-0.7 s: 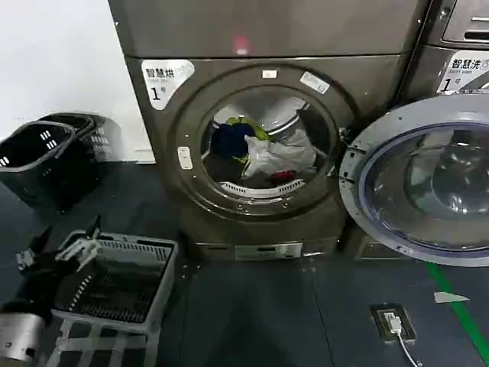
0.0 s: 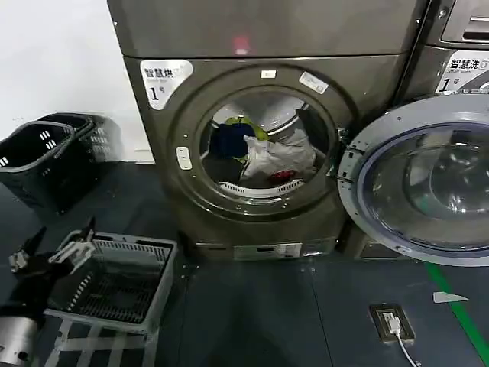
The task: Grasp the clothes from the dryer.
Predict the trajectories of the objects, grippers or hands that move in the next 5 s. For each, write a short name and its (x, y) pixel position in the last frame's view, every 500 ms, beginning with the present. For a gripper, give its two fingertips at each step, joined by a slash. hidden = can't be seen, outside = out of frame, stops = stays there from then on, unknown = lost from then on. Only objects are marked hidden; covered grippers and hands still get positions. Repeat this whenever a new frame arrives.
white garment with red print: (278, 158) (263, 159) (246, 160) (230, 161) (217, 161) (215, 163) (216, 169) (216, 178) (212, 190) (208, 201) (206, 217)
robot's left gripper: (63, 225)/(101, 218) (67, 222)/(106, 215) (78, 223)/(116, 218) (93, 234)/(129, 230) (96, 232)/(132, 229) (100, 224)/(136, 222) (103, 224)/(138, 222) (102, 222)/(138, 221) (103, 223)/(138, 222) (102, 223)/(138, 222) (105, 218)/(140, 217)

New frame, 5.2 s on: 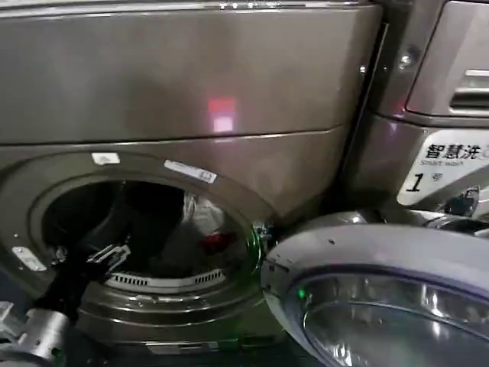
white garment with red print: (205, 223) (205, 222) (205, 222) (205, 222) (205, 222) (205, 222) (207, 224) (209, 226) stops
robot's left gripper: (115, 206)/(147, 206) (153, 177)/(180, 177) (173, 153)/(197, 152) (191, 137)/(213, 136) (211, 143)/(230, 147) (228, 176)/(238, 192) (218, 193)/(222, 212) (222, 202)/(224, 221) (227, 215)/(227, 215) (232, 217)/(232, 217) (244, 197)/(244, 197)

